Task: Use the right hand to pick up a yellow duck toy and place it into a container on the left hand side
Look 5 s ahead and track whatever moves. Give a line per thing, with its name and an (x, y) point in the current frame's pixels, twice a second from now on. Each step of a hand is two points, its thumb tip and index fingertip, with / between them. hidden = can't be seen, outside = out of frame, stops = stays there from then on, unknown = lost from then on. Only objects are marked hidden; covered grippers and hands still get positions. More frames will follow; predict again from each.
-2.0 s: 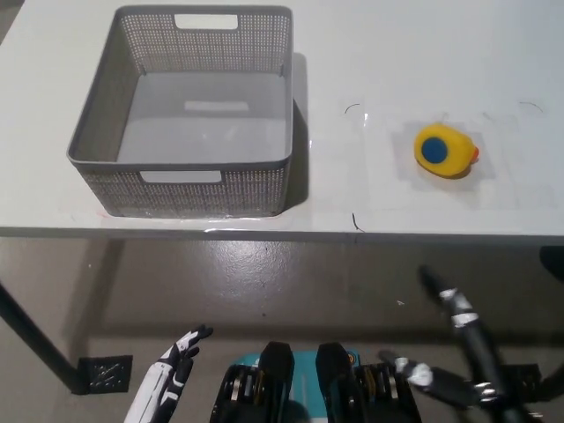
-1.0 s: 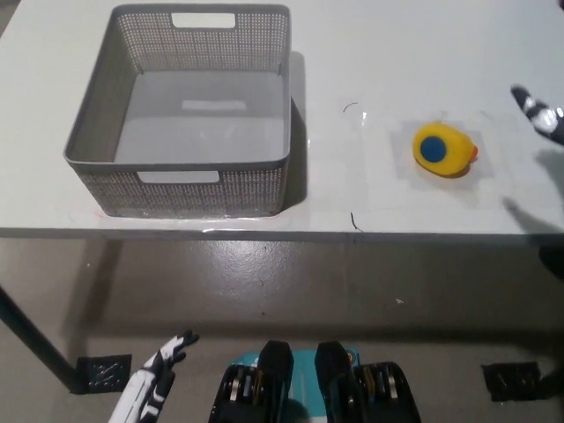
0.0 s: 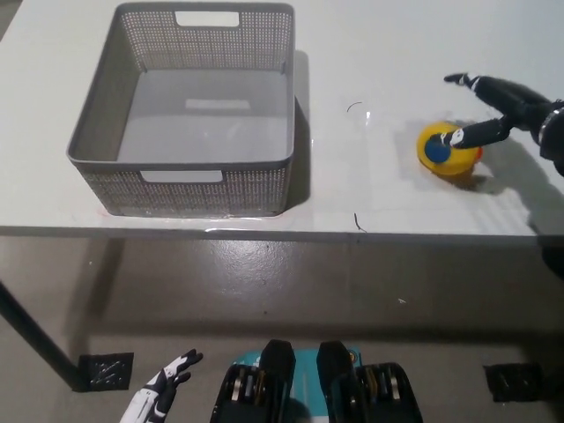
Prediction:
left robot hand: (189, 375)/(202, 356) (190, 370)/(202, 351) (189, 369)/(200, 349) (187, 365)/(198, 345) (187, 359)/(198, 340) (188, 347)/(200, 329) (192, 342)/(205, 324) (194, 335)/(208, 318) (196, 329)/(209, 312) (196, 323)/(210, 306) (196, 319)/(210, 302)
right robot hand: (431, 138)/(444, 79) (418, 143)/(435, 92) (421, 144)/(438, 96) (433, 144)/(445, 99) (436, 158)/(453, 114) (441, 169)/(462, 127) (444, 171)/(465, 128) (439, 168)/(460, 126) (435, 160)/(451, 119) (440, 154)/(451, 114) (444, 154)/(457, 116)

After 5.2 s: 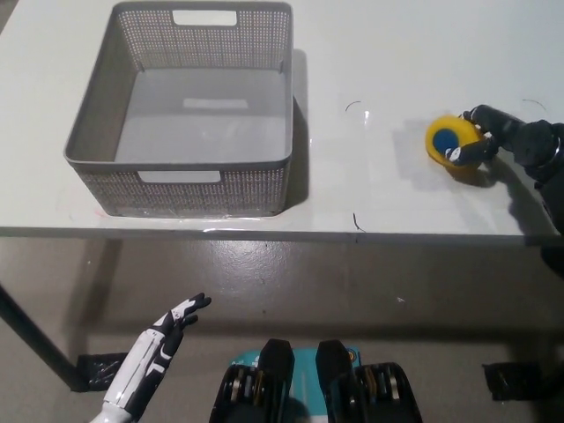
yellow duck toy: (456, 142) (467, 122) (451, 57) hidden (209, 0) (221, 28) (217, 98) (191, 165) (190, 170) stops
left robot hand: (196, 317)/(211, 300) (196, 311)/(211, 294) (196, 313)/(210, 296) (196, 319)/(210, 302) (199, 320)/(214, 302) (207, 318)/(223, 300) (215, 315)/(231, 297) (218, 315)/(235, 297) (219, 320)/(237, 302) (218, 326)/(235, 308) (212, 323)/(228, 304)
right robot hand: (446, 153)/(460, 117) (454, 137)/(468, 99) (438, 74)/(456, 35) (346, 17)/(367, 0) (235, 7)/(257, 0) (211, 44)/(226, 12) (218, 84)/(233, 26) (224, 69)/(262, 18) (280, 41)/(336, 0) (351, 133)/(400, 47) (394, 283)/(435, 179)

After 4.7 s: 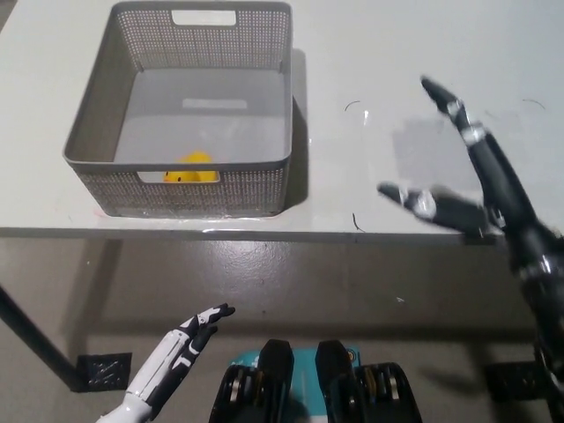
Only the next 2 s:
left robot hand: (217, 328)/(234, 310) (208, 319)/(224, 300) (195, 329)/(210, 309) (175, 343)/(187, 321) (175, 350)/(187, 328)
right robot hand: (378, 188)/(422, 78) (405, 346)/(444, 247) (402, 372)/(436, 303) (400, 374)/(431, 312) (405, 379)/(434, 315)

